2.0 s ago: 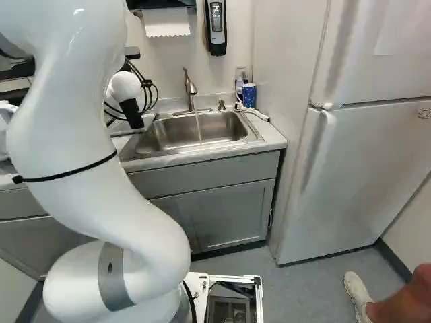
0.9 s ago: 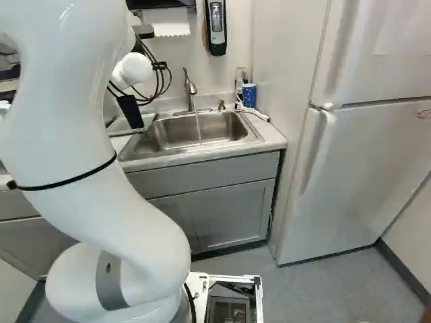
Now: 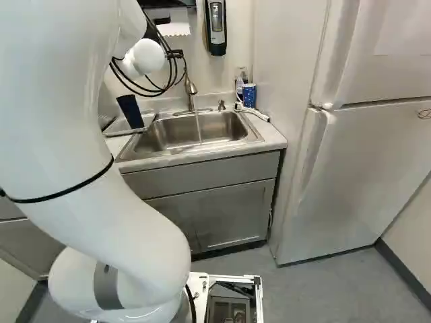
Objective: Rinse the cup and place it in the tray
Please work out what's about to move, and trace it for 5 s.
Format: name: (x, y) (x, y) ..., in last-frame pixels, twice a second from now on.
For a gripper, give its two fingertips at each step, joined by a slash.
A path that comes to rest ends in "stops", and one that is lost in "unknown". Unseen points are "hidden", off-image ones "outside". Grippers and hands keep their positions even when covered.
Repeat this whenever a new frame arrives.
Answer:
black robot gripper: (149, 58)/(181, 55) (160, 58)/(191, 56) (167, 58)/(199, 56) (175, 58)/(207, 56) (179, 60)/(210, 58) (181, 62)/(211, 60) (182, 63)/(212, 62) (181, 65)/(213, 64) (180, 67)/(212, 66) (178, 71)/(212, 69) (179, 75)/(213, 73)

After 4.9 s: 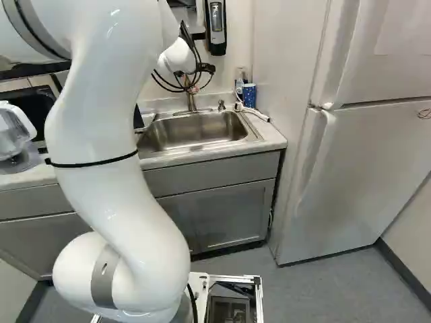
metal faucet handle: (187, 74) (187, 74) hidden hidden hidden hidden hidden hidden hidden hidden (207, 72)
black robot gripper: (178, 73)/(213, 72) (179, 80)/(213, 77) (180, 87)/(213, 85) (180, 96)/(213, 94) (181, 107)/(215, 104) (184, 118)/(216, 115) (185, 122)/(217, 119) stops

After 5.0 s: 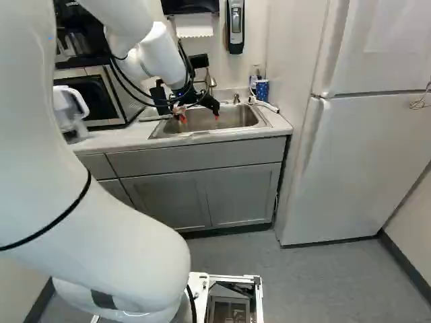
metal faucet handle: (207, 72) (222, 71) (225, 70) stops
black robot gripper: (185, 122)/(217, 120) (185, 122)/(217, 120) (185, 123)/(216, 120) (185, 123)/(216, 120) (185, 123)/(216, 120) (185, 123)/(216, 121) (184, 124)/(215, 122) (181, 127)/(214, 125) (179, 130)/(213, 129) (178, 135)/(213, 135) (177, 141)/(212, 142)

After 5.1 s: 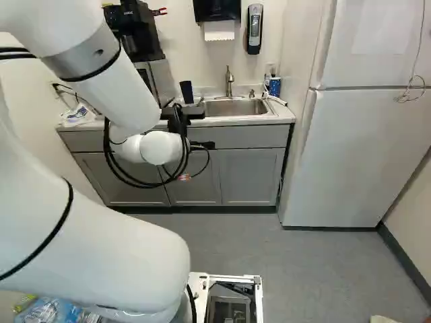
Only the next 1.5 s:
black robot gripper: (177, 142)/(212, 143) (177, 148)/(212, 150) (177, 153)/(213, 154) (178, 154)/(213, 155)

